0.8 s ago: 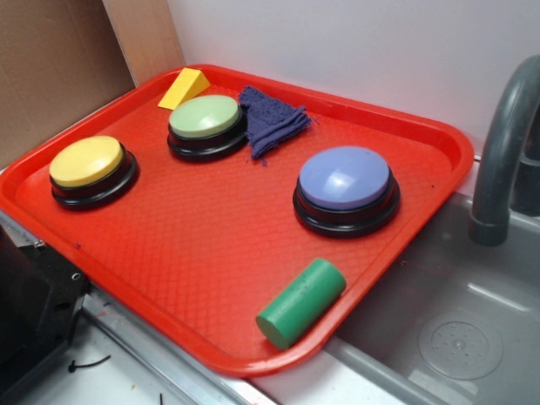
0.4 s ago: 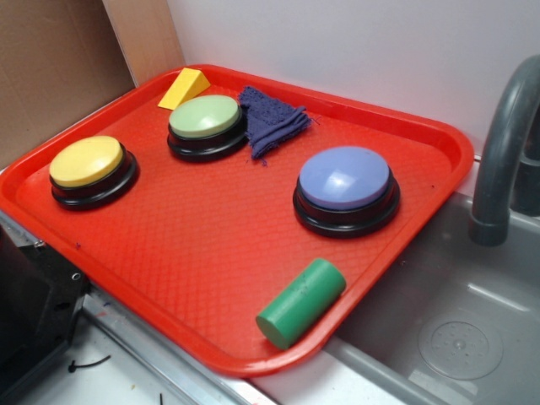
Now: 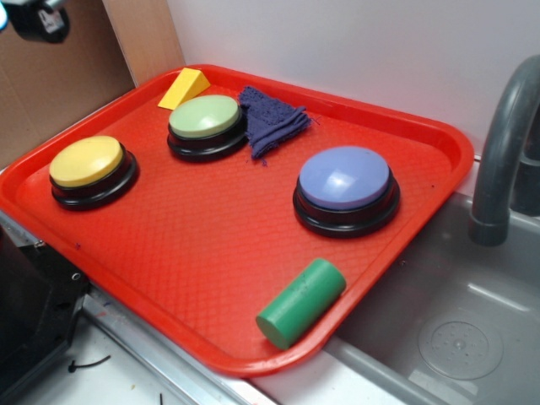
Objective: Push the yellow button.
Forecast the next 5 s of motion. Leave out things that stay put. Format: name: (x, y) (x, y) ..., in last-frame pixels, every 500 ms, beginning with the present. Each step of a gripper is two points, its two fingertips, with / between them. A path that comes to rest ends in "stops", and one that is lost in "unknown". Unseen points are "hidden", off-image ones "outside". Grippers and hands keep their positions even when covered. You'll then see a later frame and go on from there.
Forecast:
robot's right gripper: (10, 38)/(55, 46) (35, 115)/(79, 128) (52, 145)/(93, 161) (69, 150)/(109, 169) (52, 120)/(94, 136) (43, 101)/(85, 115) (38, 82)/(81, 94) (34, 67)/(78, 78) (31, 55)/(75, 65) (28, 47)/(72, 56) (26, 44)/(71, 53)

